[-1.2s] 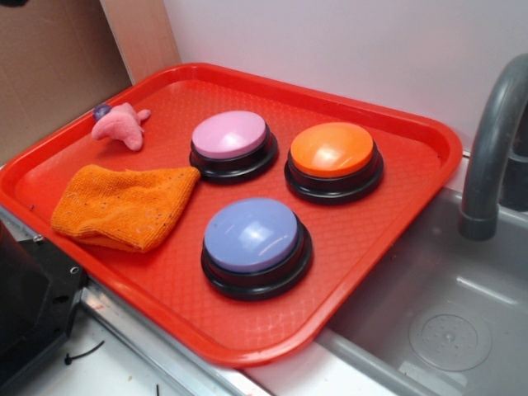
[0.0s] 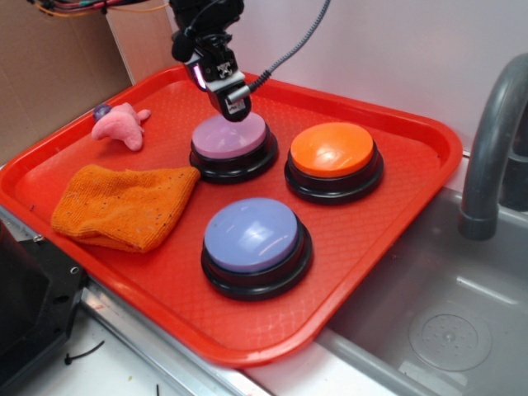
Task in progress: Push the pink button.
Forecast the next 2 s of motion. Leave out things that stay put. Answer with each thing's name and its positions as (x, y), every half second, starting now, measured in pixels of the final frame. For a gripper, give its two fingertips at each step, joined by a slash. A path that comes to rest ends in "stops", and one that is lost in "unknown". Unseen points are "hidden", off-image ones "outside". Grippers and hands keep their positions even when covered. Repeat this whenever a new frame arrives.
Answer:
robot's right gripper: (214, 92)/(239, 114) (212, 99)/(233, 121) (227, 115)/(248, 143) (221, 118)/(242, 149) (201, 67)/(226, 95)

